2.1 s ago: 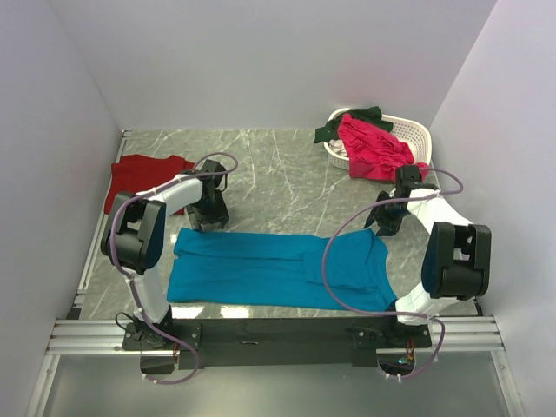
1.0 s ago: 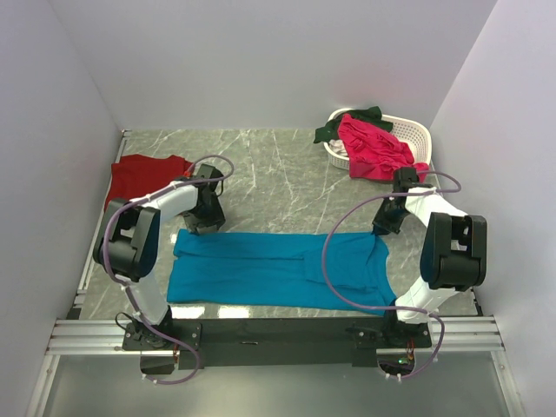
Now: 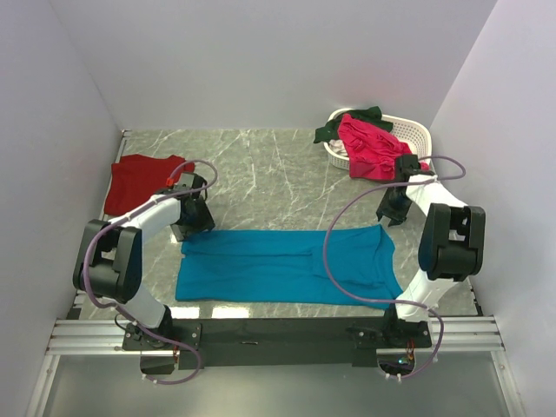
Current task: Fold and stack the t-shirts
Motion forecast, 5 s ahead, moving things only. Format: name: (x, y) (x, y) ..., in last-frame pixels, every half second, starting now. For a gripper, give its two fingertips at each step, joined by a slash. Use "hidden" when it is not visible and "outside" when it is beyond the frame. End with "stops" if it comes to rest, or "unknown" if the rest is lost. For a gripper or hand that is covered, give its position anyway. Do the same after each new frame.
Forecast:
teal t-shirt: (288, 267) (288, 267) (288, 267) (289, 258) (283, 250) (277, 251) (278, 253) (277, 252) (270, 249) (269, 245) (269, 243)
robot's left gripper: (189, 239)/(208, 230) (203, 225)/(222, 219) (213, 242)/(233, 237) (214, 245)/(233, 237) (219, 259)/(238, 250) (217, 276)/(238, 267) (232, 256)/(253, 252) (234, 261)/(254, 257) (236, 270)/(256, 263) (248, 272)/(267, 265) (254, 262)/(274, 254)
robot's right gripper: (381, 220)/(389, 224) (370, 219)/(376, 223) (362, 238)/(367, 240) (354, 220)/(359, 221) (323, 192)/(328, 193) (297, 180)/(308, 182) (315, 186)/(327, 188) (319, 209)/(329, 211) (298, 196)/(307, 197) (280, 185)/(288, 187) (272, 178)/(283, 182)

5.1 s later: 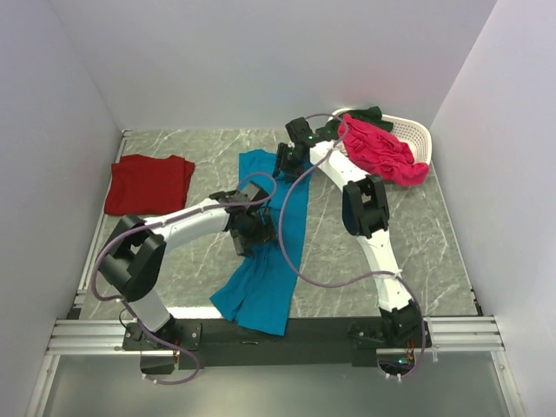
robot's left gripper: (255, 255)/(277, 247) (236, 250)/(262, 243) (229, 267)/(255, 262) (225, 278)/(251, 271) (232, 288)/(258, 280) (215, 287)/(244, 277) (208, 298)/(233, 288) (212, 306)/(233, 296) (215, 309)/(229, 303) (218, 312)/(222, 310) (225, 313)/(225, 313)
robot's right gripper: (273, 177)/(285, 181) (295, 190)/(310, 192) (278, 219)/(292, 219) (280, 216)/(293, 216) (278, 210)/(292, 209) (296, 234)/(312, 233) (294, 304)/(310, 302) (286, 318)/(296, 318) (286, 318)/(295, 318) (287, 318)/(294, 318) (294, 321)/(294, 321)

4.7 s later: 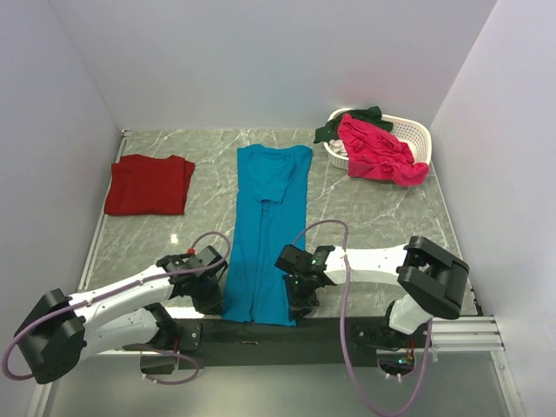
teal t-shirt: (268, 235) (271, 240) (274, 228) (275, 213) (275, 203) stops
robot's left gripper: (221, 312)/(223, 312) (225, 316)/(225, 316) (246, 292)/(246, 292) (246, 240)/(246, 240) (239, 206)/(239, 206) (243, 201)/(243, 201) (230, 188)/(251, 177) (263, 222)/(285, 217) (280, 243)/(301, 243) (284, 243)/(305, 245) (280, 218)/(305, 220)
robot's right gripper: (290, 320)/(293, 319) (303, 324)/(303, 324) (302, 288)/(302, 288) (293, 237)/(293, 237) (300, 208)/(300, 208) (304, 209)/(304, 209) (293, 186)/(307, 187) (283, 215)/(295, 215) (284, 217)/(296, 218) (290, 185)/(301, 187) (298, 185)/(312, 188)

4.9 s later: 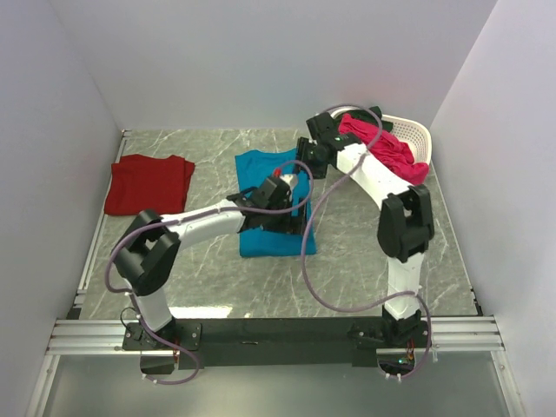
teal t-shirt: (275, 203) (275, 203) (275, 203) (275, 203) (275, 203) (275, 203) (275, 206) (278, 224) (284, 256) (286, 269) (285, 276)
robot's left gripper: (283, 230)/(307, 232) (238, 236)/(263, 232) (234, 250)/(259, 244) (231, 254)/(255, 247) (232, 253)/(250, 247) (238, 256)/(248, 253) (244, 254)/(244, 254) (240, 276)/(240, 276) (246, 291)/(246, 291) (252, 311)/(252, 311) (251, 273)/(251, 273)
robot's right gripper: (293, 174)/(307, 177) (305, 229)/(320, 232) (303, 245)/(316, 248) (305, 250)/(314, 252) (310, 252)/(310, 252) (310, 252)/(310, 252) (310, 252)/(310, 252) (314, 270)/(314, 270) (325, 301)/(325, 301) (320, 318)/(320, 318) (318, 285)/(318, 285)

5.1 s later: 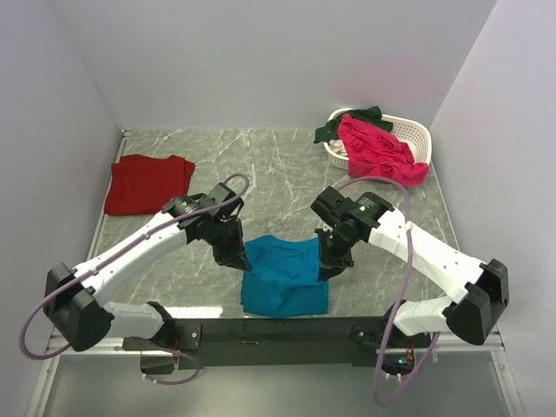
robot's left gripper: (249, 268)/(249, 268) (249, 249)/(249, 249) (256, 243)/(256, 243) (235, 232)/(257, 226) (252, 247)/(275, 244) (255, 282)/(277, 279) (258, 245)/(283, 242) (245, 234)/(264, 231) (246, 236)/(260, 235) (247, 243)/(255, 242) (249, 247)/(249, 247)
robot's right gripper: (320, 279)/(320, 279) (319, 262)/(319, 262) (317, 253)/(317, 253) (313, 243)/(330, 244) (300, 261)/(316, 263) (306, 295)/(321, 296) (305, 284)/(321, 285) (306, 238)/(320, 240) (311, 238)/(325, 240) (315, 240)/(319, 241) (319, 241)/(319, 241)

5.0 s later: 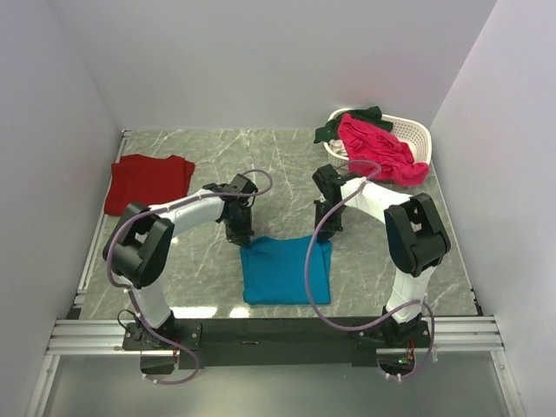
teal t-shirt: (286, 270) (286, 270) (285, 271) (284, 272) (285, 274) (285, 273) (286, 271) (254, 236) (206, 187) (168, 165) (142, 176)
robot's left gripper: (249, 247)/(249, 247) (230, 235)/(253, 231) (232, 262)/(256, 256) (241, 272)/(262, 265) (254, 272)/(273, 265) (269, 275)/(280, 272) (269, 268)/(270, 268) (230, 228)/(230, 228) (195, 177)/(195, 177) (157, 156)/(158, 156) (127, 170)/(127, 170)
robot's right gripper: (320, 241)/(320, 241) (325, 234)/(337, 235) (311, 265)/(316, 265) (311, 275)/(311, 275) (308, 277)/(308, 277) (307, 278)/(307, 278) (308, 276)/(308, 276) (308, 252)/(321, 252) (303, 240)/(317, 239) (304, 245)/(317, 245) (304, 246)/(317, 246)

